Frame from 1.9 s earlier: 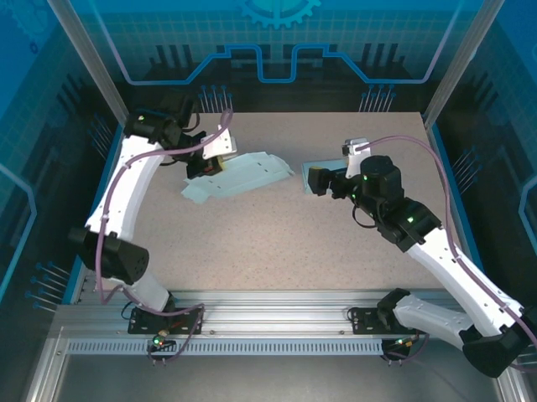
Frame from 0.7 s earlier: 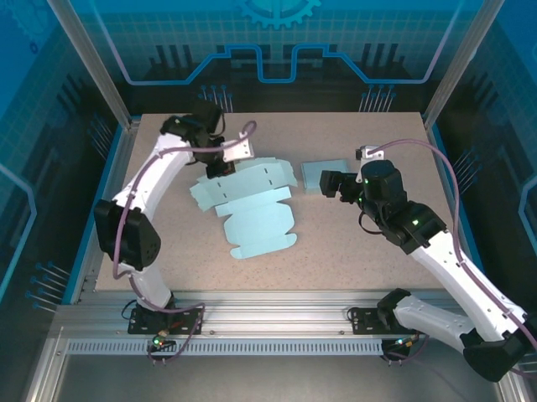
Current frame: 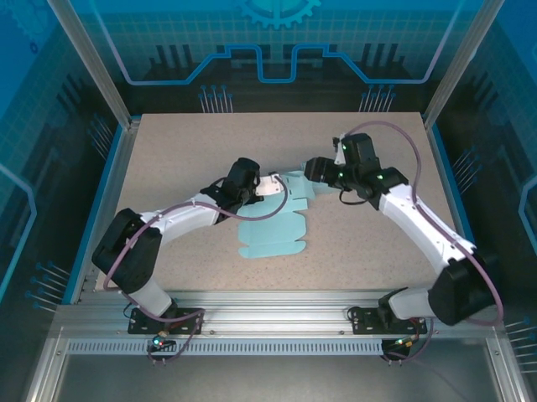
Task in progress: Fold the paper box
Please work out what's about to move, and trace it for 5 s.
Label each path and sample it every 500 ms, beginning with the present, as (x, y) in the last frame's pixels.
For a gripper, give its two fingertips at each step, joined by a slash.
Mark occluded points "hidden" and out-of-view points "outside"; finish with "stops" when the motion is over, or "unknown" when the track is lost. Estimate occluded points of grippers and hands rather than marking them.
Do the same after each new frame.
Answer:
light blue paper box blank: (267, 209) (265, 200) (265, 199) (264, 199) (262, 200) (262, 199) (261, 199) (265, 206) (269, 212) (271, 213) (273, 210)
robot's left gripper: (257, 178)/(257, 178) (258, 171)/(258, 171) (258, 170)/(258, 170) (257, 172)/(257, 173) (254, 173)/(256, 179) (231, 170)/(235, 178) (233, 174)/(238, 185) (237, 174)/(237, 174) (250, 180)/(250, 180) stops
robot's right gripper: (309, 169)/(328, 174) (285, 160)/(298, 164) (278, 165)/(287, 170) (275, 170)/(281, 173) (274, 171)/(277, 172) (275, 170)/(277, 172) (275, 171)/(277, 172) (275, 171)/(278, 173) (287, 180)/(294, 183) (311, 196)/(319, 199) (309, 216)/(317, 219)

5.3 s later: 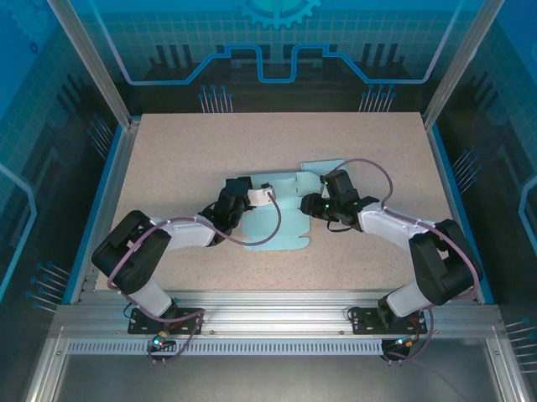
robot's right gripper: (304, 205)/(314, 208) (304, 204)/(315, 207) (301, 200)/(311, 202) (298, 195)/(305, 197) (295, 196)/(303, 199) (296, 194)/(304, 197) (297, 197)/(307, 200) (298, 194)/(308, 196) (298, 194)/(308, 196) (300, 191)/(309, 193) (296, 191)/(304, 192)

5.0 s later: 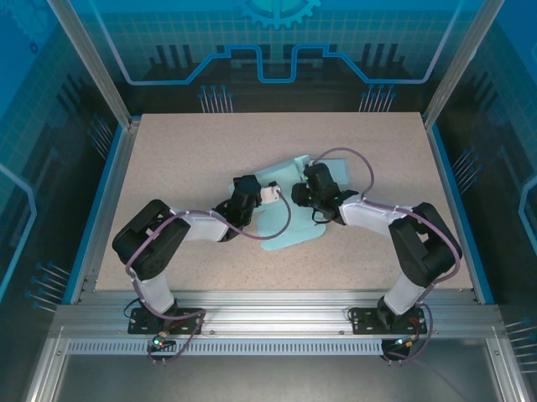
robot's left gripper: (252, 178)/(252, 178) (260, 172)/(260, 172) (266, 175)/(266, 175) stops
robot's right gripper: (296, 191)/(304, 192) (296, 197)/(307, 198) (317, 193)/(329, 196) (348, 189)/(355, 193) (336, 167)/(342, 169) (326, 181)/(333, 183) (319, 191)/(329, 193) (312, 190)/(325, 192) (309, 202)/(320, 203) (307, 198)/(319, 198) (304, 194)/(312, 194)

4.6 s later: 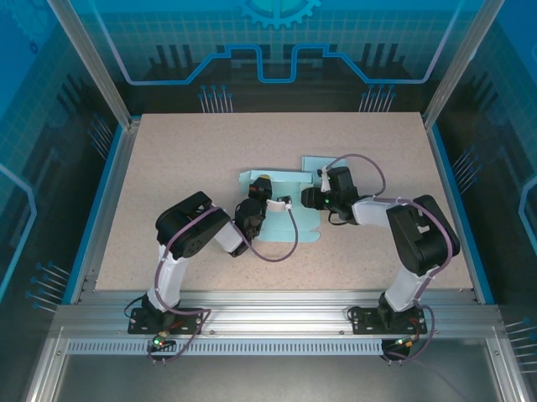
light blue paper box blank: (283, 204) (284, 204) (289, 206) (295, 211) (296, 212) (298, 213) (297, 214) (294, 215) (290, 216) stops
robot's left gripper: (266, 177)/(266, 177) (266, 177)/(266, 178) (276, 173)/(278, 185) (243, 165)/(271, 179) (193, 166)/(225, 166) (221, 193)/(246, 189) (229, 191)/(251, 187) (234, 181)/(258, 183) (233, 185)/(261, 190) (246, 185)/(274, 193) (232, 187)/(262, 192)
robot's right gripper: (304, 196)/(316, 196) (306, 193)/(312, 193) (311, 192)/(313, 192) (318, 197)/(320, 197) (324, 201)/(326, 201) (323, 199)/(324, 199) (322, 199)/(324, 199) (317, 199)/(319, 200) (314, 200)/(316, 200) stops

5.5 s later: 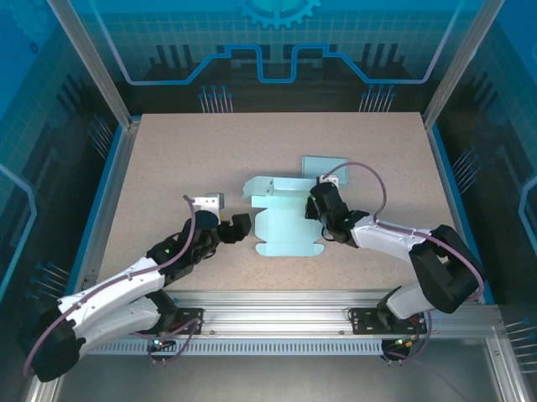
robot's left gripper: (223, 215)/(246, 215) (244, 219)/(267, 218) (256, 203)/(276, 204) (268, 205)/(284, 207) (260, 201)/(279, 206) (203, 179)/(227, 180) (206, 185)/(228, 183) (234, 188)/(253, 190) (246, 200)/(262, 206) (251, 208)/(264, 215) (249, 200)/(266, 212)
robot's right gripper: (314, 199)/(316, 199) (314, 199)/(316, 199) (313, 197)/(315, 198) (311, 199)/(313, 199) (310, 200)/(312, 200) (310, 200)/(312, 200) (308, 201)/(310, 201) (304, 199)/(306, 200) stops

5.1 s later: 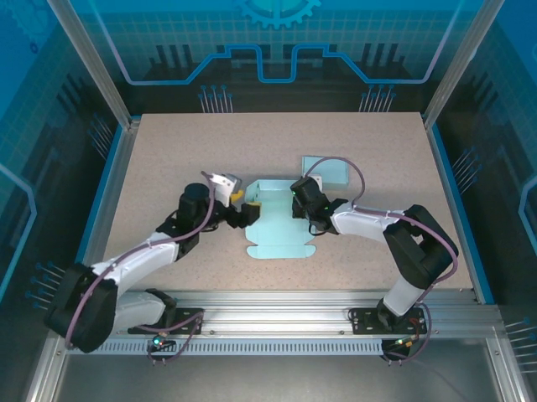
light blue paper box blank: (279, 217) (279, 217) (278, 217) (277, 216) (275, 214) (270, 211) (264, 210) (262, 212) (263, 215) (265, 214) (268, 213)
robot's left gripper: (243, 193)/(261, 205) (209, 190)/(232, 195) (226, 195)/(246, 202) (246, 191)/(264, 201) (253, 189)/(262, 194) (249, 183)/(253, 185) (239, 182)/(245, 182) (235, 190)/(248, 190) (234, 196)/(245, 197) (237, 194)/(239, 194) (226, 191)/(251, 189)
robot's right gripper: (302, 202)/(304, 202) (302, 202)/(303, 202) (301, 202)/(302, 202) (300, 202)/(302, 202) (300, 202)/(301, 202) (295, 199)/(297, 199) (288, 201)/(290, 201) (290, 205)/(292, 205) (289, 206)/(291, 207) (284, 208)/(286, 208) (289, 210)/(291, 210)

